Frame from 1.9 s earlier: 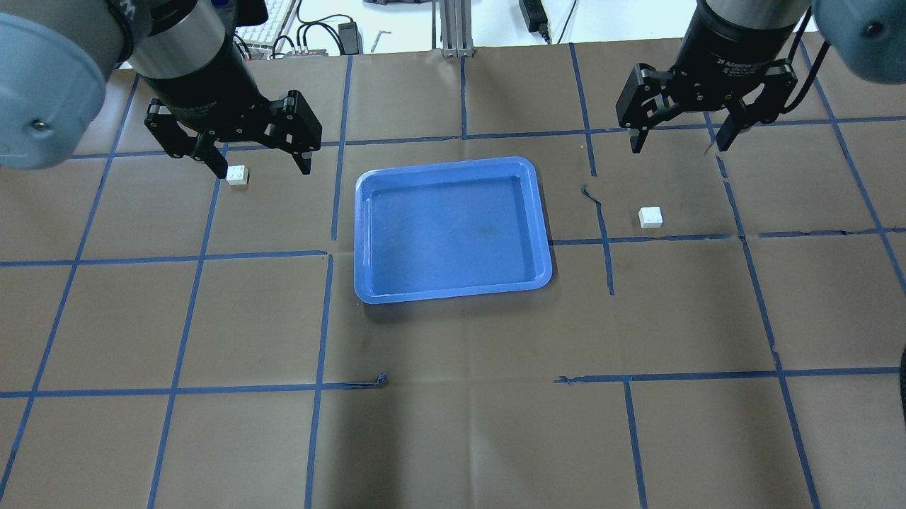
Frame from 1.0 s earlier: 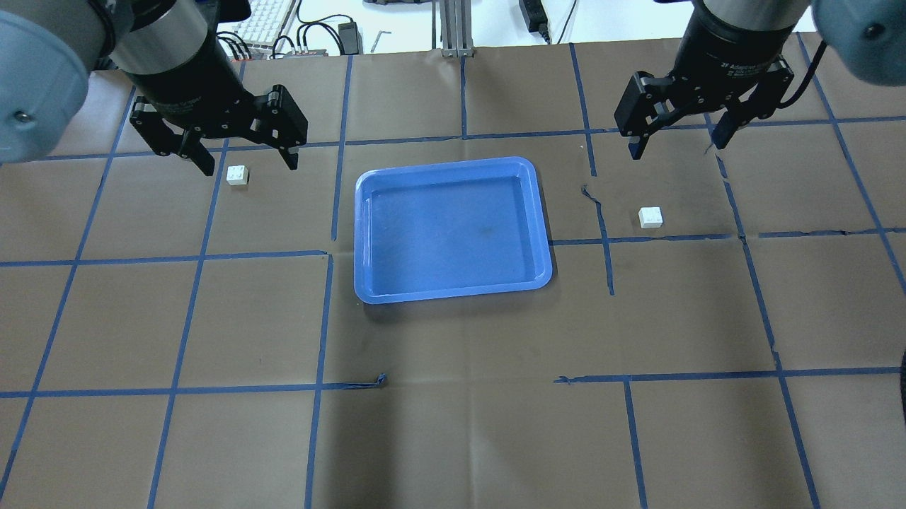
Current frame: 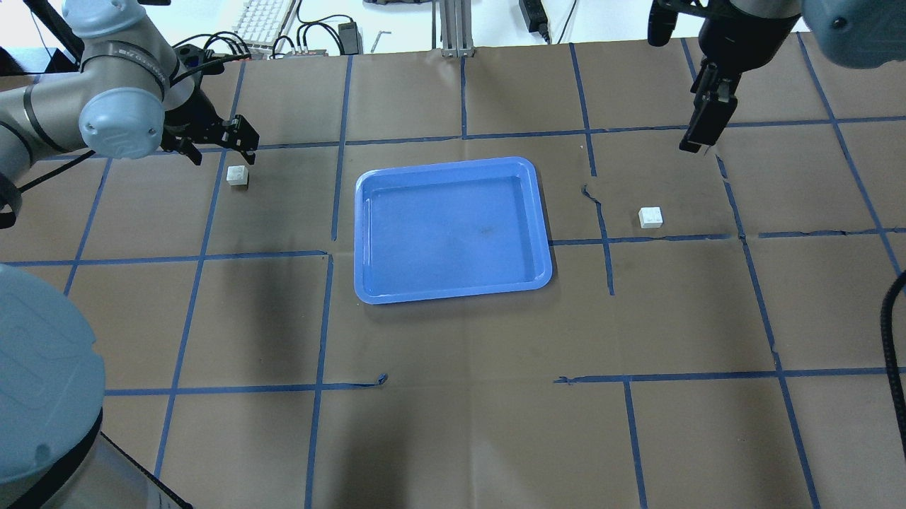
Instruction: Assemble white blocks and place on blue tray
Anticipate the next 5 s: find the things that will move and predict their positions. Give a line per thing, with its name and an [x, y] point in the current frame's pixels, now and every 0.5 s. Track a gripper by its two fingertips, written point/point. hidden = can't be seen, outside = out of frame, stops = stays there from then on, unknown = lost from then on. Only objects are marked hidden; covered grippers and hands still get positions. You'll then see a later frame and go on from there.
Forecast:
small white block: [236, 175] [236, 175] [236, 175] [235, 173] [237, 164] [284, 161] [383, 202] [413, 219] [434, 231] stops
small white block: [650, 216] [650, 216] [650, 216] [650, 216] [650, 216] [650, 216] [650, 216] [654, 209] [654, 204] [646, 203] [620, 201]
robot's left gripper: [202, 161]/[251, 161] [213, 171]/[257, 172] [217, 176]/[257, 177] [227, 179]/[244, 179] [221, 167]/[238, 168] [281, 169]/[299, 173] [368, 206]/[382, 218] [407, 220]/[410, 237] [431, 227]/[431, 244] [434, 227]/[434, 245] [430, 208]/[431, 248]
robot's right gripper: [688, 148]/[699, 96] [724, 134]/[712, 84] [703, 143]/[689, 96] [682, 185]/[669, 141] [669, 224]/[655, 182] [663, 236]/[648, 195] [659, 234]/[647, 201] [654, 223]/[649, 207] [664, 207]/[659, 190] [655, 210]/[653, 192] [624, 212]/[622, 194]

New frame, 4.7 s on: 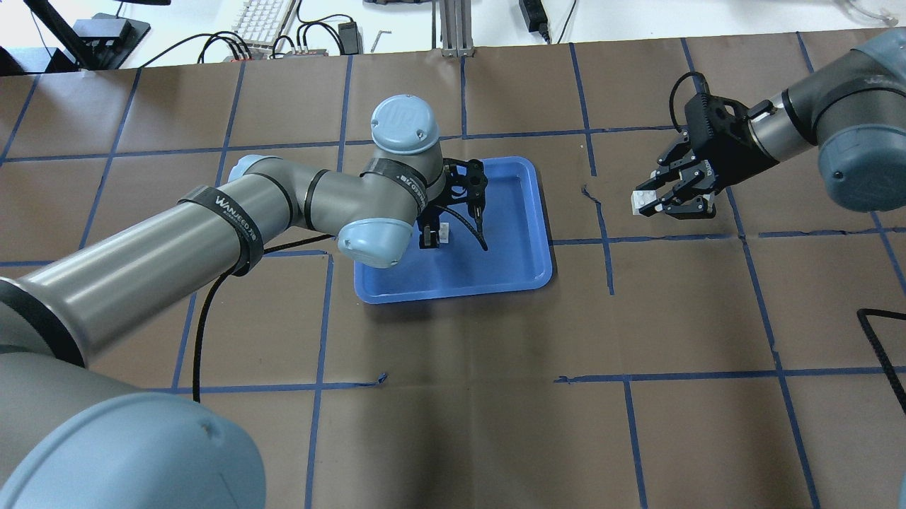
small white block: [643, 202] [604, 200] [566, 198] [506, 204] [469, 216] [459, 225] [458, 229] stops
robot's left gripper: [434, 225]/[434, 245] [412, 198]/[416, 243] [311, 210]/[335, 260] [238, 223]/[303, 246] [209, 209]/[285, 207] [213, 169]/[287, 165] [213, 161]/[287, 157] [216, 163]/[290, 160] stops
robot's right gripper: [642, 212]/[639, 193] [617, 210]/[615, 192] [569, 208]/[567, 189] [500, 210]/[501, 192] [461, 227]/[463, 210] [457, 237]/[459, 220] [456, 240]/[459, 224] stops

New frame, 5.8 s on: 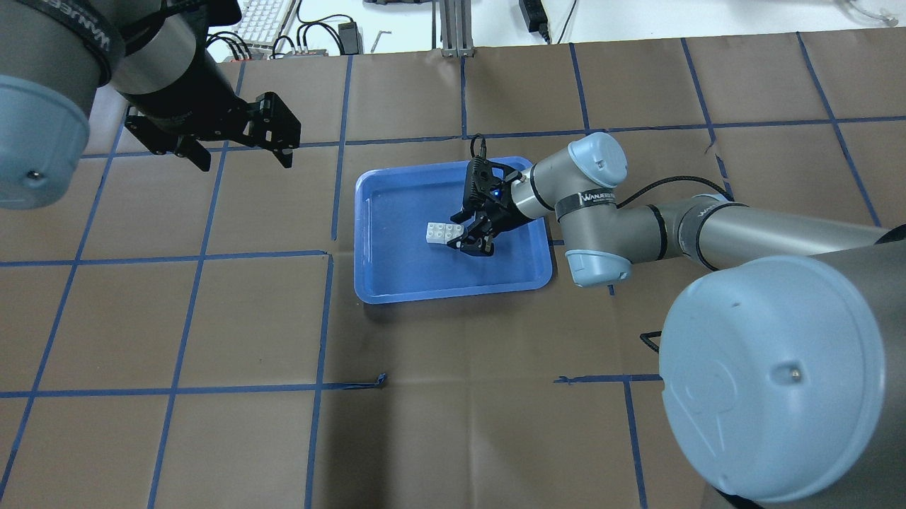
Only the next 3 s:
robot's right gripper: [452, 243]/[455, 220] [463, 207]/[473, 166] [522, 184]/[538, 147] [595, 180]/[628, 147] [643, 176]/[710, 161] [631, 162]/[708, 161] [627, 161]/[704, 161]

